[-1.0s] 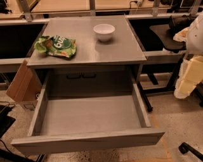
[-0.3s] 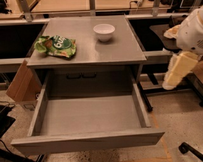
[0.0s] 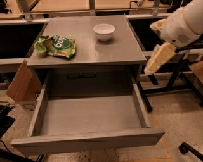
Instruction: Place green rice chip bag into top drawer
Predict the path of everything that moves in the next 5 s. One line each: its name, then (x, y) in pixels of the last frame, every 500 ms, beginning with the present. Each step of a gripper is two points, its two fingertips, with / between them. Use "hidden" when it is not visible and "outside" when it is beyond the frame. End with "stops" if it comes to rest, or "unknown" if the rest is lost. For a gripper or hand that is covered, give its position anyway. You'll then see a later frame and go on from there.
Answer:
green rice chip bag: (56, 47) (56, 47) (56, 47) (56, 47) (56, 47) (56, 47) (56, 47) (55, 47) (51, 48) (51, 48) (55, 43)
robot gripper with tan fingers: (148, 72)/(151, 27) (115, 56)/(125, 15) (97, 48)/(110, 11) (86, 44)/(101, 10) (75, 40)/(92, 9) (62, 46)/(79, 17) (48, 51)/(66, 25) (45, 51)/(59, 32) (44, 52)/(52, 40) (44, 50)/(49, 42) (49, 43)/(53, 36)

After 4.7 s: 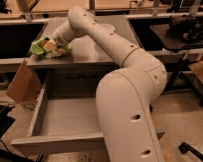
green rice chip bag: (51, 48) (56, 40) (63, 39) (75, 63) (82, 80) (84, 89) (84, 89) (77, 99) (71, 108) stops
robot gripper with tan fingers: (44, 49)/(48, 42) (51, 40)/(55, 32) (58, 38)/(63, 30) (69, 62)/(73, 55) (76, 79)/(80, 72) (79, 88)/(82, 80) (78, 88)/(82, 80) (77, 92)/(83, 77) (76, 97)/(88, 70) (82, 93)/(94, 55) (100, 72)/(104, 25)

